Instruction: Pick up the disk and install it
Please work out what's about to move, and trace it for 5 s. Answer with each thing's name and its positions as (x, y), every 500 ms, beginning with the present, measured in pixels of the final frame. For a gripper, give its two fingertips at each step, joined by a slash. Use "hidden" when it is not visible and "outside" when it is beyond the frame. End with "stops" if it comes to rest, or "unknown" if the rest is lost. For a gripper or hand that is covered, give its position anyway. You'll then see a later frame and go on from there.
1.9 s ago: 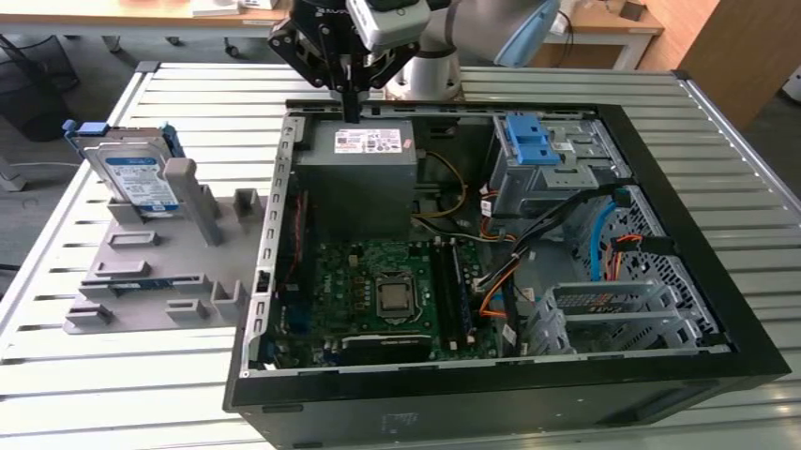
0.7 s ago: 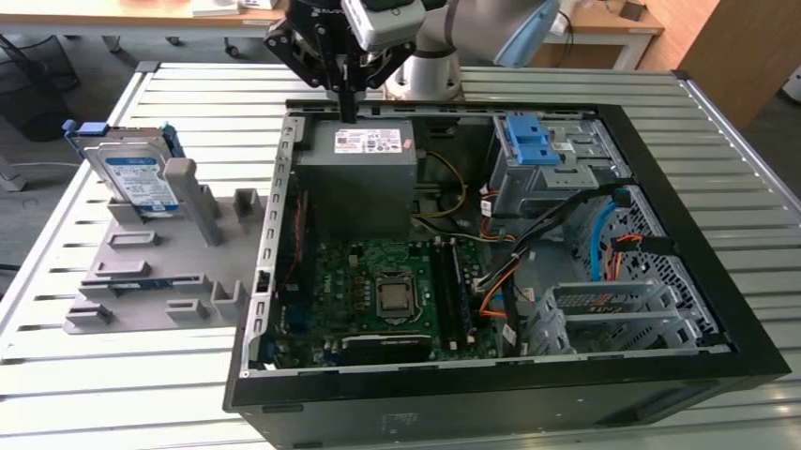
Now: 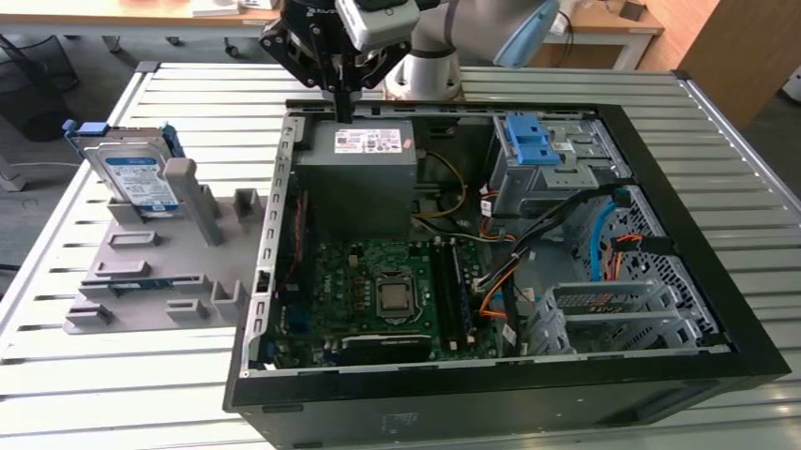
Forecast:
gripper: (346, 119)/(346, 119) (342, 119)/(341, 119) (337, 119)/(337, 119) (333, 119)/(333, 119) (330, 119)/(329, 119) (327, 120)/(327, 120) (324, 120)/(324, 120) (322, 120)/(321, 120) (318, 120)/(318, 120) stops

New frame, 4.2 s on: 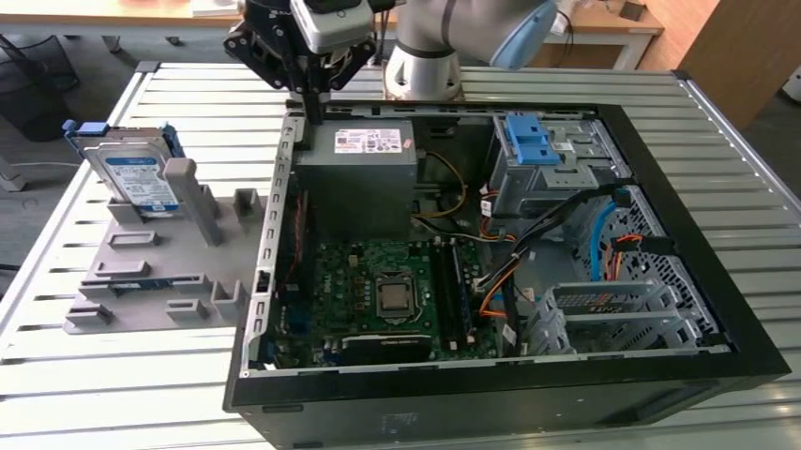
gripper: (317, 120)/(317, 120) (315, 120)/(314, 120) (312, 120)/(312, 120) (310, 120)/(309, 120) (308, 120)/(307, 120) (305, 120)/(305, 120) (303, 120)/(302, 120) (298, 120)/(298, 120) (295, 118)/(295, 118) (289, 115)/(289, 115) (284, 114)/(284, 114)

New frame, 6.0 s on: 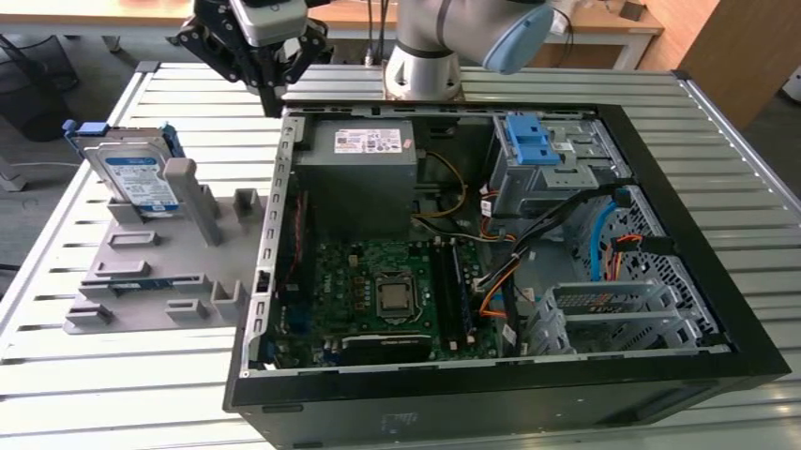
gripper: (277, 114)/(276, 114) (276, 114)/(276, 114) (274, 114)/(273, 114) (266, 114)/(266, 114) (260, 114)/(259, 114) (253, 114)/(253, 114) (246, 114)/(245, 114) (239, 114)/(239, 114) (235, 113)/(235, 113) (230, 113)/(229, 113) (224, 113)/(223, 113)

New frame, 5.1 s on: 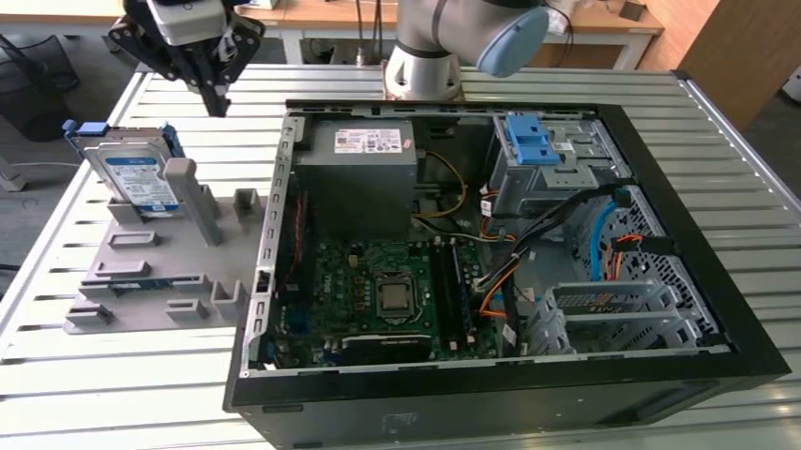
gripper: (223, 113)/(222, 113) (215, 112)/(214, 112) (207, 112)/(207, 112) (200, 111)/(199, 111) (192, 111)/(191, 111) (185, 111)/(184, 111) (180, 110)/(179, 110) (173, 110)/(172, 110) (168, 109)/(167, 109) (163, 108)/(162, 108) (157, 107)/(157, 107)

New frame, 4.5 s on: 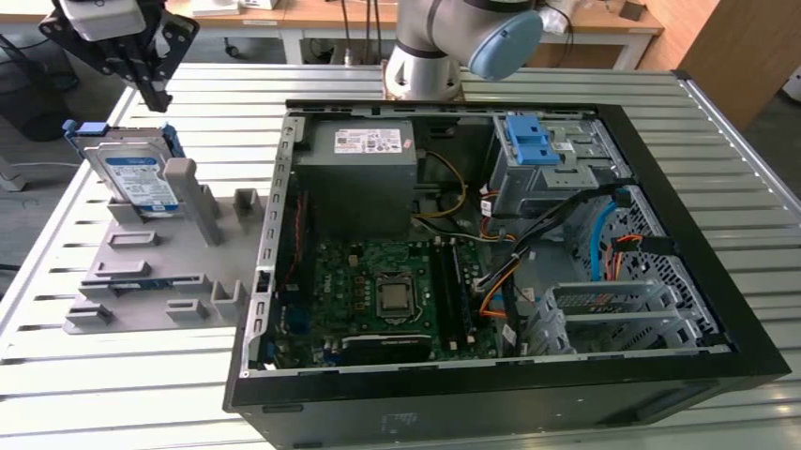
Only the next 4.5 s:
gripper: (163, 108)/(162, 108) (157, 107)/(157, 107) (151, 107)/(151, 107) (149, 108)/(149, 108) (145, 108)/(144, 108) (137, 107)/(137, 107) (127, 106)/(126, 106) (119, 105)/(119, 105) (112, 104)/(111, 104) (104, 104)/(104, 104)

